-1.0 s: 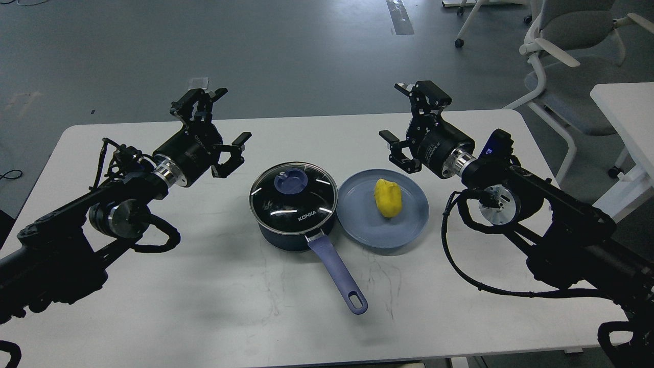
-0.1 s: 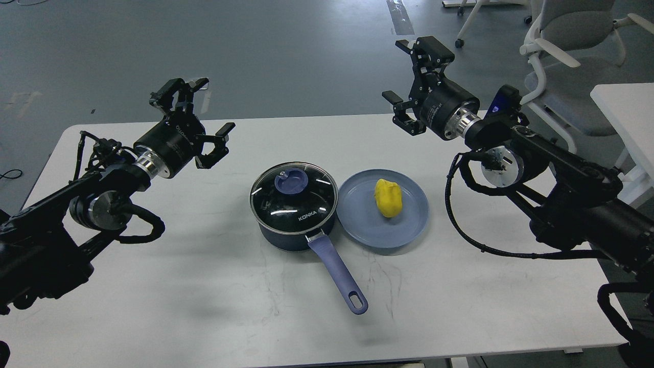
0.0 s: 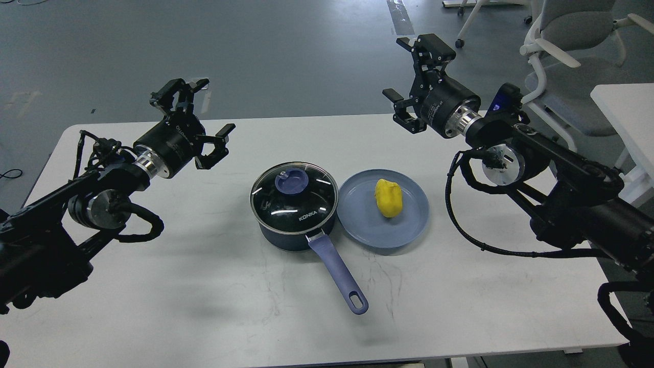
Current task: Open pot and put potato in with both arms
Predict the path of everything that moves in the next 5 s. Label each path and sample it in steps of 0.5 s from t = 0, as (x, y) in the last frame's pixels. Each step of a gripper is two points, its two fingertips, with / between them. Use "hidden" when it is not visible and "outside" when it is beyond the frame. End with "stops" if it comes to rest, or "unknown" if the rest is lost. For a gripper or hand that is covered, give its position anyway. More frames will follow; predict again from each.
glass lid with blue knob: (293, 197) (293, 197) (293, 197) (293, 197) (293, 197) (293, 197) (294, 197) (295, 197) (296, 198) (256, 191) (196, 183)
robot's left gripper: (211, 75)/(236, 115) (208, 73)/(233, 114) (211, 78)/(236, 119) (207, 81)/(227, 121) (266, 68)/(248, 82) (328, 171)/(304, 138) (325, 196)/(306, 159) (321, 196)/(301, 163) (314, 190)/(304, 175) (295, 162)/(284, 147) (213, 163)/(200, 150)
robot's right gripper: (412, 42)/(397, 89) (418, 42)/(402, 89) (418, 43)/(402, 90) (419, 43)/(403, 90) (456, 43)/(436, 89) (483, 69)/(461, 112) (492, 75)/(468, 117) (494, 74)/(470, 117) (494, 74)/(470, 117) (493, 73)/(469, 116) (485, 75)/(463, 117)

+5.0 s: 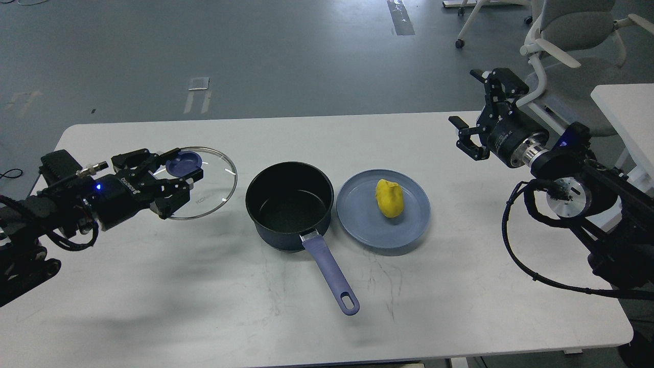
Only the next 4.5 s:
glass lid with blue knob: (196, 183) (176, 221) (186, 226) stops
yellow potato: (388, 198) (388, 198) (388, 198) (388, 198) (388, 198) (386, 200) (370, 194) (339, 182) (309, 170) (297, 193)
robot's left gripper: (213, 163)/(200, 150) (189, 202)/(175, 192) (200, 217)/(175, 200) (211, 163)/(181, 157) (165, 37)/(180, 79) (185, 23)/(207, 68) (179, 41)/(201, 83) (170, 46)/(193, 88) (169, 42)/(193, 83) (172, 41)/(197, 83)
robot's right gripper: (485, 75)/(463, 117) (481, 79)/(461, 122) (483, 80)/(462, 122) (467, 76)/(461, 117) (407, 157)/(436, 156) (381, 197)/(410, 188) (380, 209)/(400, 201) (371, 188)/(376, 186) (296, 183)/(323, 162) (279, 162)/(310, 152)

